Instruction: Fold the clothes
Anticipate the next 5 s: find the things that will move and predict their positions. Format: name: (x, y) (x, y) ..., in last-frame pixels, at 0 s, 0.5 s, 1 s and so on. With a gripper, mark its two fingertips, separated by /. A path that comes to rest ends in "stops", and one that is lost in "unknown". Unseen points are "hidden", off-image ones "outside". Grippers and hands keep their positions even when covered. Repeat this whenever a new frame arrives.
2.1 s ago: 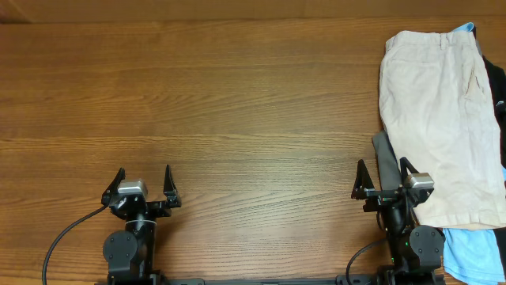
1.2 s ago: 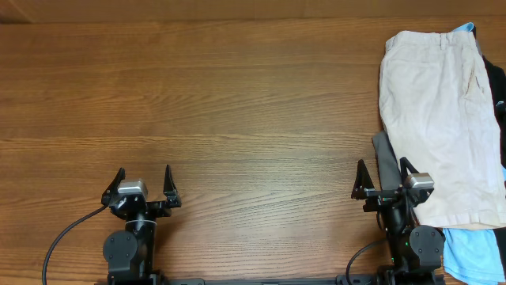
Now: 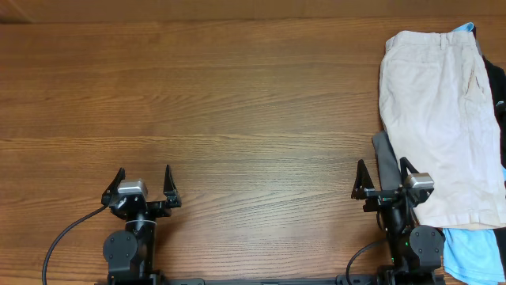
beige shorts: (443, 127) (443, 127) (443, 127) (443, 127) (443, 127) (443, 127) (443, 127) (443, 127) (442, 126) (440, 123) (389, 113)
robot's left gripper: (124, 170)/(167, 166) (124, 170)/(167, 166) (123, 167)/(166, 164) (136, 158)/(180, 164) (155, 106)/(194, 114) (158, 103)/(194, 104) (187, 105)/(220, 110) (219, 114)/(252, 127) (218, 112)/(251, 126) (214, 113)/(246, 126) (123, 89)/(164, 88)
robot's right gripper: (361, 161)/(401, 159) (361, 161)/(401, 159) (361, 161)/(401, 159) (371, 159)/(416, 150) (382, 125)/(432, 121) (362, 85)/(403, 91) (490, 81)/outside (471, 99)/(498, 121) (468, 116)/(481, 126) (469, 95)/(469, 95) (315, 76)/(315, 76)

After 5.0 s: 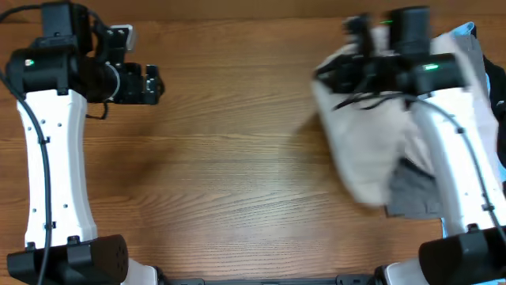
beige shorts: (389, 113) (290, 165) (279, 170) (279, 170) (279, 170) (276, 165) (261, 140) (247, 114) (235, 94) stops
robot's left gripper: (123, 89)/(164, 88) (101, 93)/(144, 89) (138, 89)/(177, 92) (274, 81)/(296, 102) (276, 71)/(298, 91) (278, 77)/(294, 89) (279, 82)/(279, 82) (203, 11)/(203, 11) (166, 42)/(202, 45) (165, 76)/(204, 78) (166, 73)/(207, 76)
robot's right gripper: (315, 76)/(315, 76) (183, 183)/(198, 171) (276, 115)/(303, 110) (346, 103)/(374, 112) (348, 104)/(375, 114) (349, 104)/(374, 113) (349, 101)/(374, 110) (346, 91)/(372, 99) (322, 97)/(348, 103) (297, 127)/(315, 128) (288, 135)/(305, 135)

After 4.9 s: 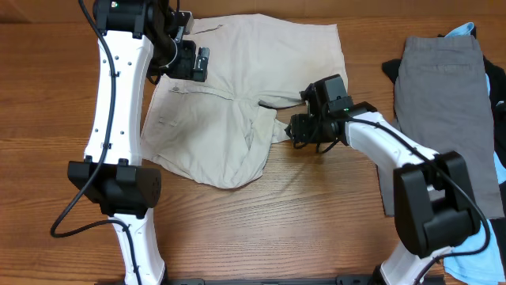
beige shorts: (235, 94) (235, 94) (237, 97) (242, 101) (246, 105) (246, 105) (246, 105) (250, 107) (257, 115) (259, 118) (259, 118)
robot's left gripper: (166, 73)/(207, 76) (167, 70)/(207, 73) (167, 75)/(207, 78) (164, 76)/(205, 80) (164, 75)/(204, 79) (164, 73)/(204, 77) (164, 70)/(205, 75) (164, 71)/(205, 75) (162, 78)/(203, 83) stops
robot's right gripper: (288, 132)/(305, 132) (287, 134)/(298, 134) (327, 137)/(327, 137) (356, 149)/(357, 149) (334, 118)/(362, 125) (301, 133)/(322, 137) (298, 138)/(311, 139) (327, 174)/(327, 174) (341, 221)/(344, 221) (322, 160)/(346, 171) (345, 153)/(362, 161)

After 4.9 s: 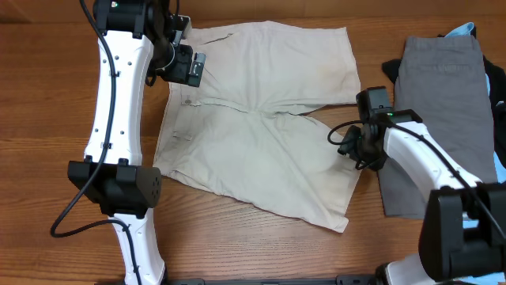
beige shorts: (259, 118) (259, 118) (263, 115) (264, 114) (264, 114) (260, 114) (241, 114) (227, 116) stops
robot's left gripper: (159, 75)/(200, 81) (159, 75)/(200, 82) (158, 75)/(199, 81) (166, 67)/(204, 73) (176, 95)/(207, 99) (192, 105)/(201, 105) (160, 109)/(165, 109) (136, 120)/(169, 117) (124, 74)/(174, 71) (149, 162)/(191, 148) (153, 210)/(169, 178)
robot's right gripper: (346, 152)/(363, 161) (352, 154)/(355, 155) (369, 117)/(370, 117) (359, 109)/(380, 121) (356, 116)/(378, 127) (356, 121)/(377, 131) (357, 121)/(376, 131) (370, 100)/(391, 110) (378, 136)/(401, 147) (329, 176)/(352, 191) (314, 184)/(334, 200)

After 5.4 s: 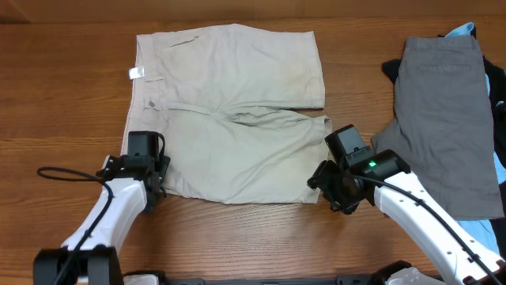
beige shorts: (227, 116) (227, 116) (227, 116) (228, 117) (232, 121) (235, 130) (233, 138) (232, 131) (234, 123) (226, 122) (226, 122)
robot's left gripper: (140, 198)/(154, 165) (136, 178)/(137, 174) (139, 175)/(139, 175) (139, 175)/(139, 175) (149, 196)/(150, 195) (138, 187)/(138, 187) (124, 186)/(124, 185) (124, 121)/(124, 121) (130, 105)/(131, 104) (117, 113)/(144, 87) (132, 138)/(165, 122)
robot's right gripper: (312, 186)/(332, 201) (311, 189)/(331, 203) (299, 197)/(321, 208) (296, 197)/(313, 205) (326, 214)/(326, 214) (353, 189)/(353, 189) (348, 151)/(348, 151) (319, 88)/(319, 88) (308, 71)/(308, 71) (299, 77)/(333, 81) (304, 112)/(339, 113)

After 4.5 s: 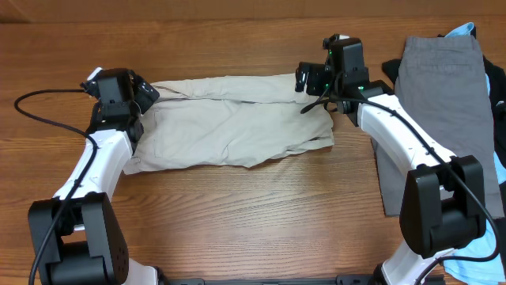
beige shorts: (226, 122) (226, 122) (226, 122) (226, 122) (233, 120) (263, 122) (232, 140) (197, 124) (180, 120) (216, 116) (244, 121)
robot's left gripper: (117, 113)/(144, 87) (132, 138)/(165, 122) (117, 149)/(148, 131) (121, 141)/(152, 131) (147, 120)/(169, 116) (183, 124)/(184, 124) (154, 131)/(155, 130) (126, 102)/(128, 102) (105, 99)/(107, 99) (188, 81)/(189, 81) (240, 96)/(242, 96)
robot's right gripper: (299, 77)/(333, 81) (304, 112)/(339, 113) (312, 114)/(319, 114) (313, 116)/(319, 116) (313, 116)/(320, 116) (313, 116)/(320, 116) (312, 109)/(312, 109) (305, 124)/(305, 124) (294, 126)/(294, 126) (286, 129)/(287, 129) (286, 128)/(286, 128)

